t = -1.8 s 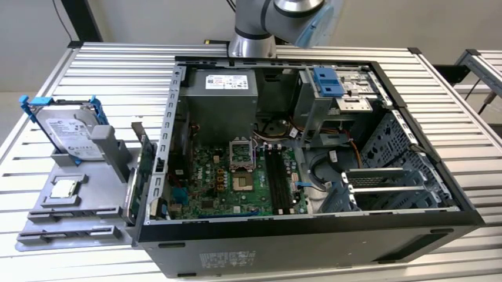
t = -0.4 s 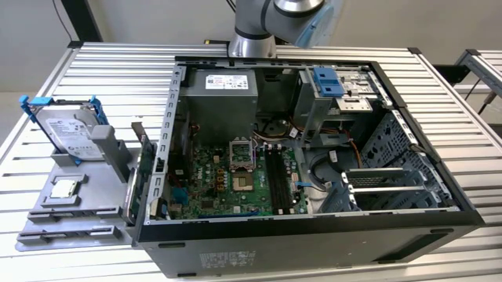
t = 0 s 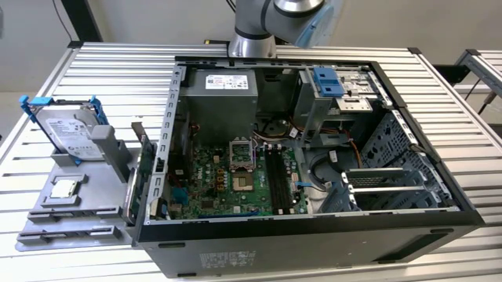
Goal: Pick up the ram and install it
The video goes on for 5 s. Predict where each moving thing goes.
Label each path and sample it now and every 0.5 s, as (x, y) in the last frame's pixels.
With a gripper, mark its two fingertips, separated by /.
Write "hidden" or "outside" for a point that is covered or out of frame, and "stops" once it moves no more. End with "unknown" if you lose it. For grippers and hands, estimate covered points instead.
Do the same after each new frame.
gripper: outside outside outside outside outside (4, 141)/outside (7, 144)/outside (10, 146)/outside (13, 148)/outside (15, 150)/outside (18, 152)/outside

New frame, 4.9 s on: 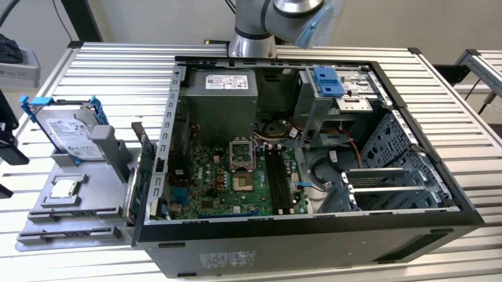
gripper: (18, 152)/outside (20, 154)/outside (23, 156)/outside (26, 158)/outside (30, 159)/outside (32, 163)/(1, 223) (34, 168)/(4, 227) (38, 171)/(9, 230) (41, 175)/(14, 233) (44, 179)/(18, 237) (48, 183)/(22, 240)

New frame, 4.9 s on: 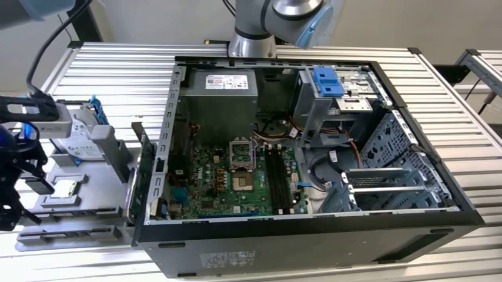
gripper: (47, 182)/(21, 240) (50, 185)/(25, 242) (53, 189)/(29, 245) (55, 193)/(32, 249) (57, 197)/(34, 253) (58, 203)/(36, 260) (60, 208)/(38, 265) (62, 211)/(41, 268) (65, 213)/(45, 269) (67, 211)/(47, 265) (68, 211)/(48, 265)

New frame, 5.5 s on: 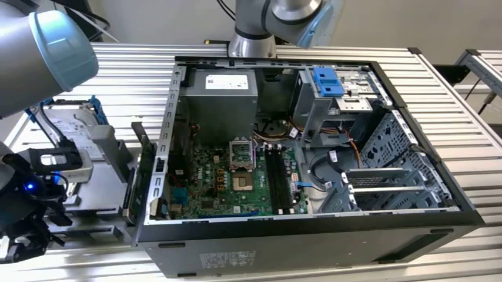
RAM stick: (67, 234) (67, 234) (67, 234) (67, 234) (67, 234) (66, 234) (66, 233) (60, 227) (53, 221) (45, 215) (39, 208)
gripper: (68, 211)/(48, 265) (68, 211)/(48, 265) (68, 210)/(49, 264) (68, 210)/(49, 264) (63, 238)/(63, 238) (63, 237)/(63, 237) (63, 237)/(63, 237) (55, 233)/(55, 233) (47, 228)/(47, 228) (38, 222)/(38, 222) (28, 216)/(28, 216)

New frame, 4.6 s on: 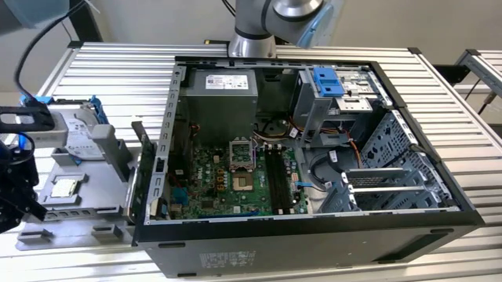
RAM stick: (44, 214) (38, 206) (33, 199) (24, 190) (16, 181) (8, 170) (2, 163) (2, 163) (4, 162) (24, 162) (43, 161)
gripper: (36, 221)/(36, 221) (26, 215)/(26, 215) (14, 207)/(14, 207) (1, 200)/(1, 200) outside outside outside outside outside outside (6, 170)/(6, 170)

